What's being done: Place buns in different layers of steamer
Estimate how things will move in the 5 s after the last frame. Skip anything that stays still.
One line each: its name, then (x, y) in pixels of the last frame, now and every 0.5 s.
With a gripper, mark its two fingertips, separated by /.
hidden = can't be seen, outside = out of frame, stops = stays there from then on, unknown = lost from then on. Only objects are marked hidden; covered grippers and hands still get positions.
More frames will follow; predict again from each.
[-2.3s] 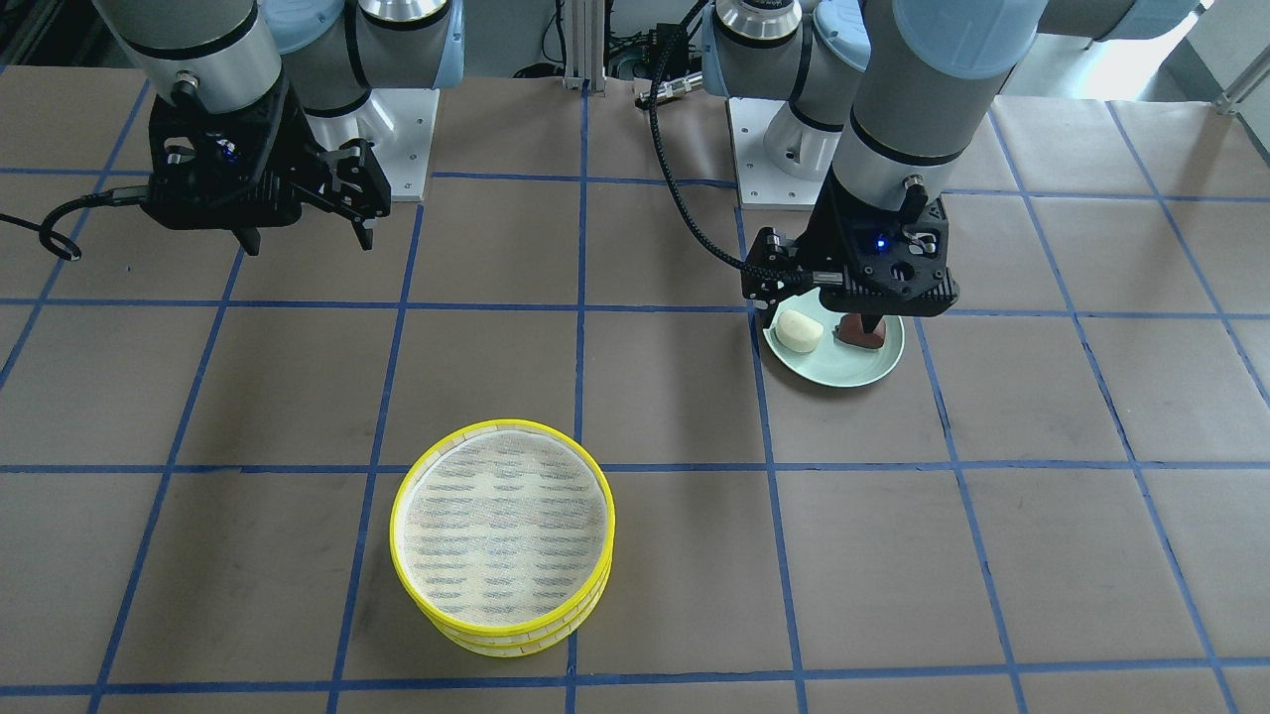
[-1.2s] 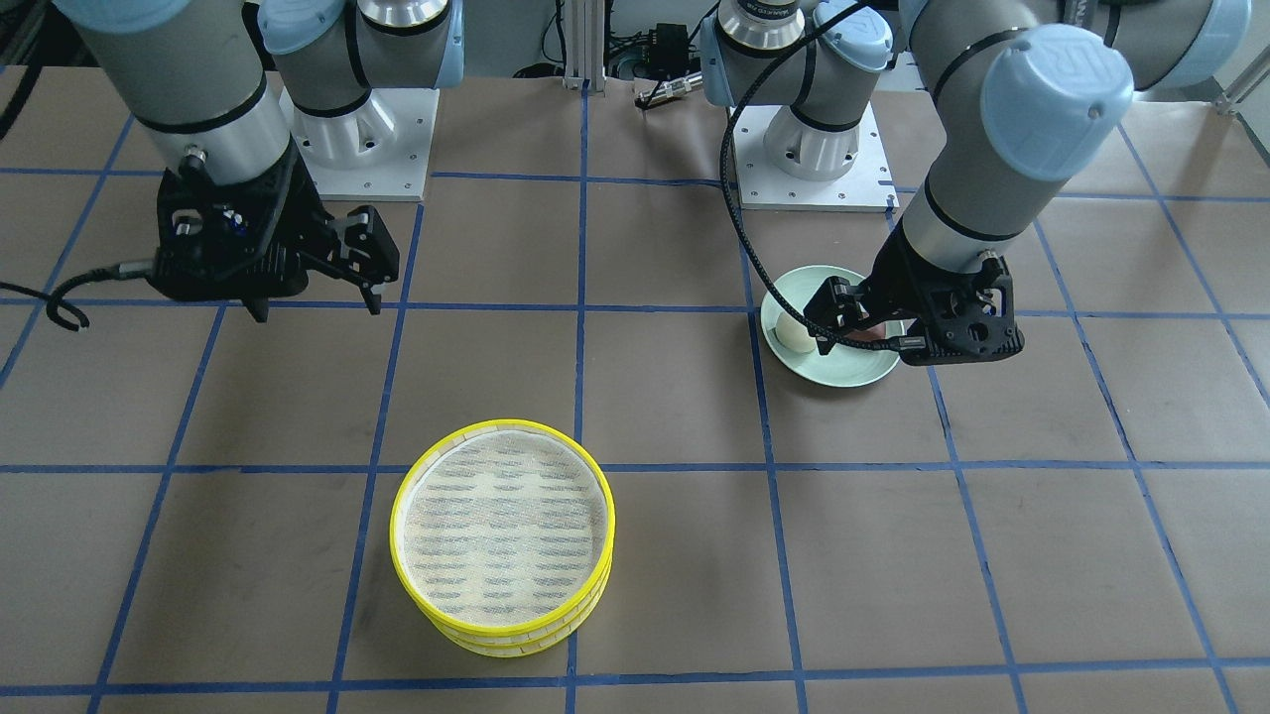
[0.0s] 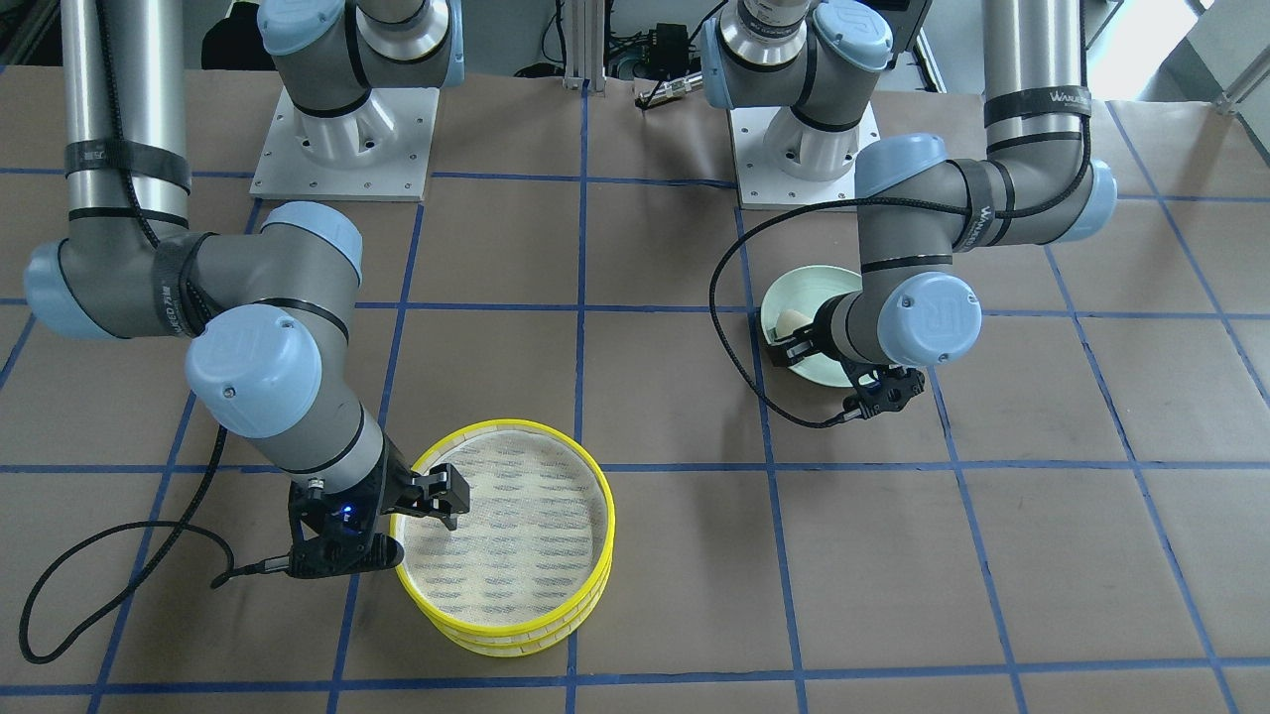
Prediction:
yellow-rimmed steamer layer: (502, 530) (493, 525) (458, 517) (357, 502) (272, 494) (219, 502) (204, 505) (197, 507) stops
white bun: (798, 331) (798, 331) (798, 331) (798, 331) (806, 337) (831, 356) (770, 409) (691, 470) (608, 507) (548, 538) (524, 565)
robot's left gripper: (838, 318)/(782, 346) (831, 315)/(781, 341) (824, 312)/(779, 335) (822, 312)/(781, 332) (809, 324)/(793, 332) (828, 339)/(821, 343) (782, 397)/(776, 400) (680, 468)/(674, 470) (576, 512)/(570, 513) (514, 513)/(507, 514) (516, 509)/(483, 515)
robot's right gripper: (450, 520)/(372, 531) (404, 528)/(378, 530) (378, 517)/(371, 518) (275, 487)/(266, 487) (155, 500)/(147, 501) (107, 505)/(99, 505) (93, 509)/(85, 509) stops

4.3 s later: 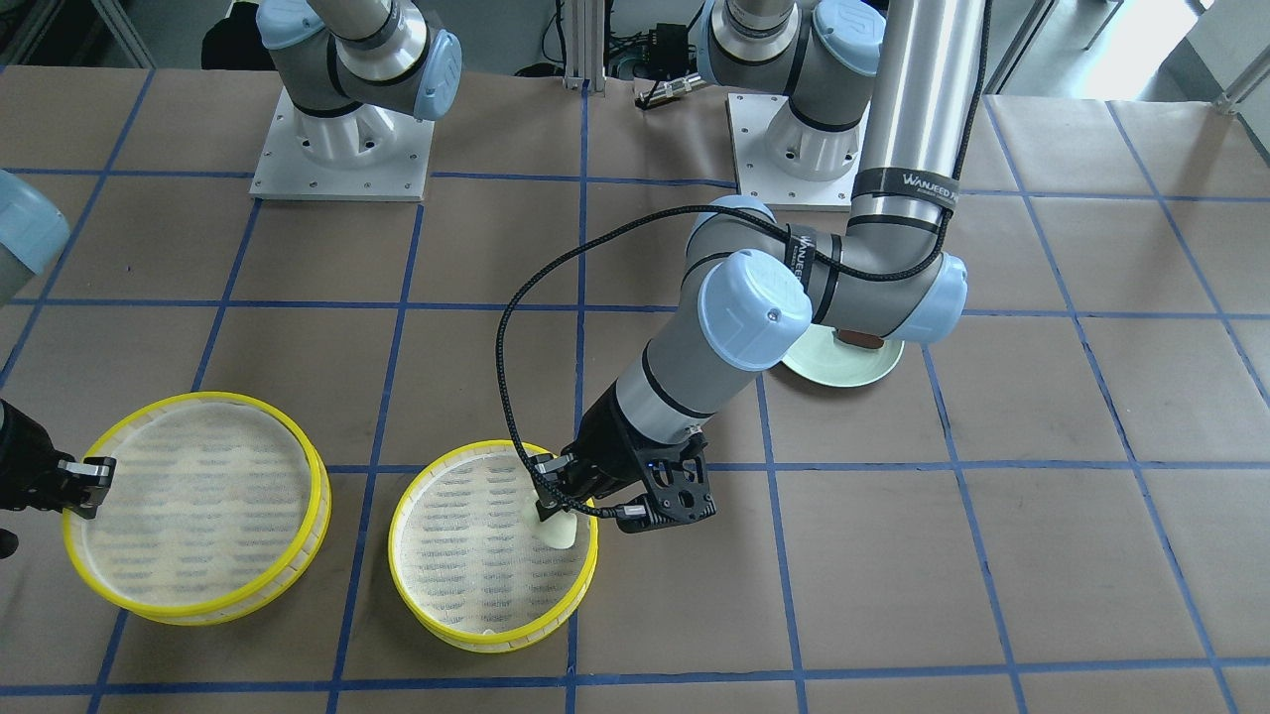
yellow-rimmed steamer layer: (196, 508) (194, 508) (192, 509) (195, 510) (296, 514) (396, 519) (432, 520) (455, 521) (477, 522) stops
white bun: (558, 528) (533, 554) (509, 581) (486, 607) (486, 607) (486, 607) hidden hidden hidden hidden hidden
robot's left gripper: (533, 516)/(526, 517) (514, 509)/(489, 513) (527, 506)/(470, 517) (540, 504)/(471, 516) (692, 465)/(612, 481) (843, 396)/(763, 417) (898, 350)/(832, 381) (889, 316)/(837, 361) (878, 316)/(830, 360) (881, 313)/(834, 356) (881, 306)/(835, 349)
robot's right gripper: (90, 508)/(82, 508) (90, 507)/(82, 507) (91, 506)/(82, 507) (83, 509)/(74, 509) (123, 515)/(114, 516) (276, 506)/(268, 506) (376, 515)/(369, 515) stops

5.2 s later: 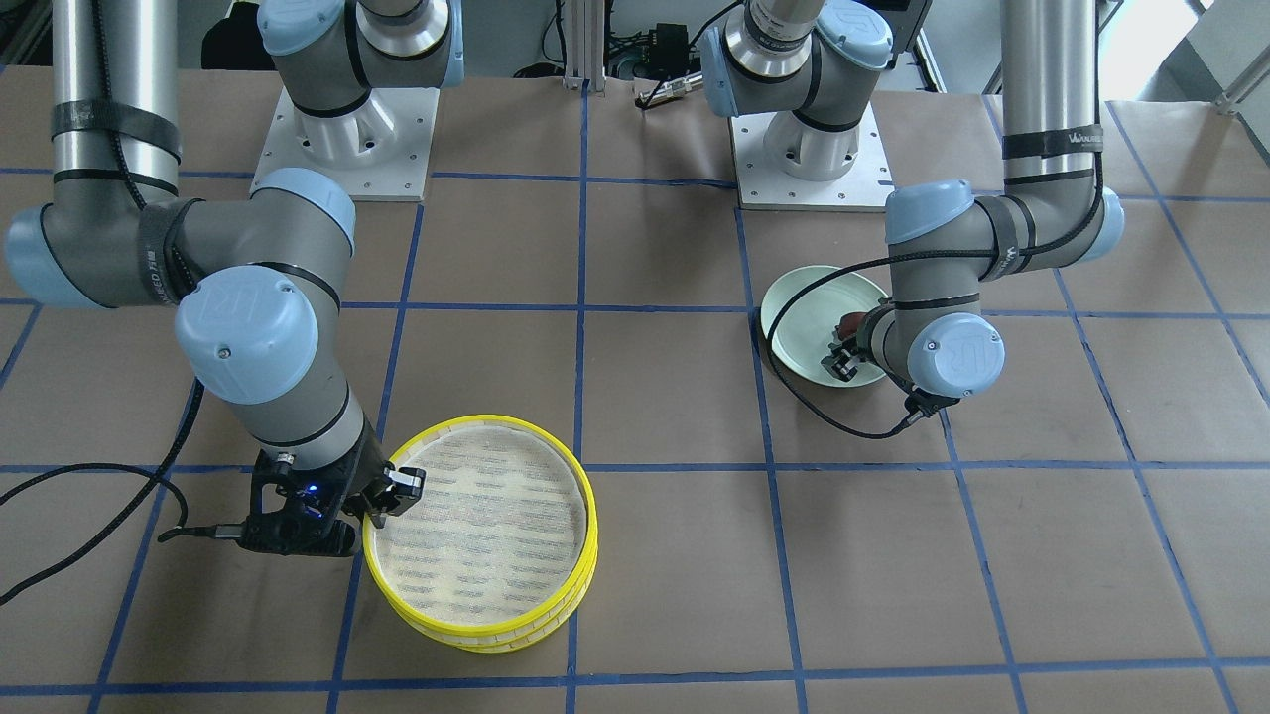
brown bun: (859, 331) (859, 331) (859, 331) (860, 332) (875, 359) (885, 388) (885, 421) (885, 454) (829, 484) (797, 484) (799, 472)
robot's left gripper: (883, 307)/(838, 348) (880, 314)/(851, 340) (881, 316)/(853, 341) (867, 333)/(861, 338) (876, 355)/(873, 359) (901, 384)/(898, 387) (921, 419)/(917, 422) (886, 455)/(882, 457) (809, 486)/(804, 488) (805, 466)/(800, 468) (806, 462)/(800, 464)

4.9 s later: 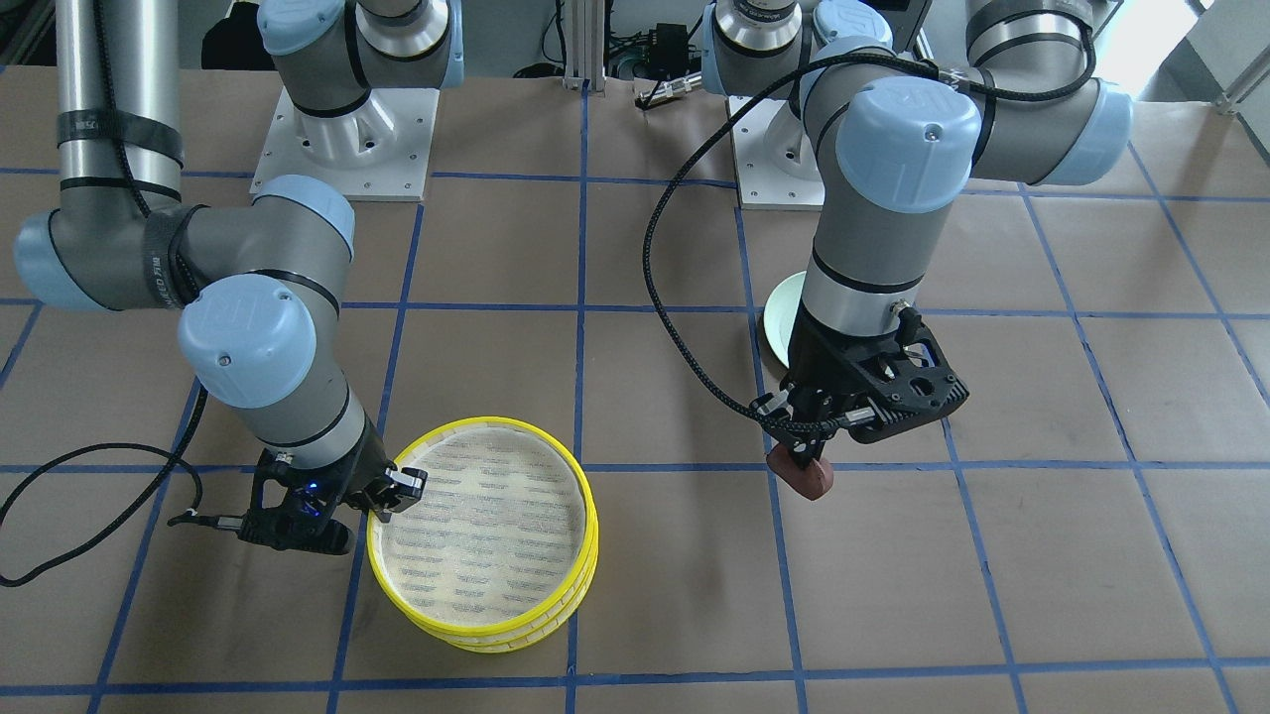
brown bun: (800, 472) (797, 474) (794, 475) (791, 475) (783, 476) (701, 483) (620, 490) (544, 499) (515, 523) (490, 543) (490, 543)
robot's left gripper: (806, 461)/(801, 463) (804, 464)/(799, 465) (796, 466)/(791, 467) (794, 466)/(789, 467) (794, 466)/(789, 468) (773, 469)/(768, 470) (667, 463)/(662, 464) (551, 489)/(546, 490) (512, 481)/(502, 483) (546, 454)/(474, 468) (687, 423)/(600, 433)
robot's right gripper: (384, 511)/(377, 510) (380, 508)/(373, 507) (388, 506)/(381, 505) (390, 507)/(382, 506) (407, 508)/(369, 502) (406, 488)/(333, 479) (361, 377)/(271, 372) (368, 283)/(264, 284) (372, 276)/(267, 282) (372, 275)/(268, 284) (371, 265)/(266, 274)

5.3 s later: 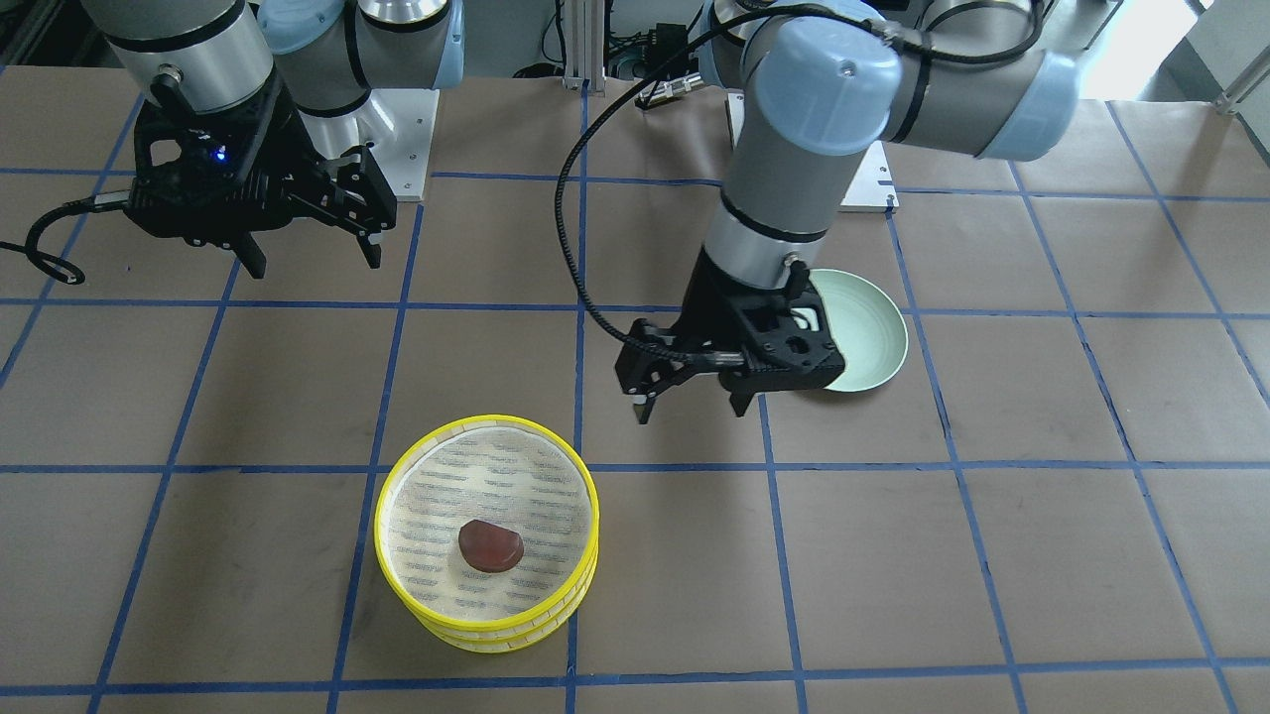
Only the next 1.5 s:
robot's left gripper: (795, 383)/(706, 391) (874, 311)/(785, 317) (893, 281)/(804, 290) (892, 277)/(804, 286)

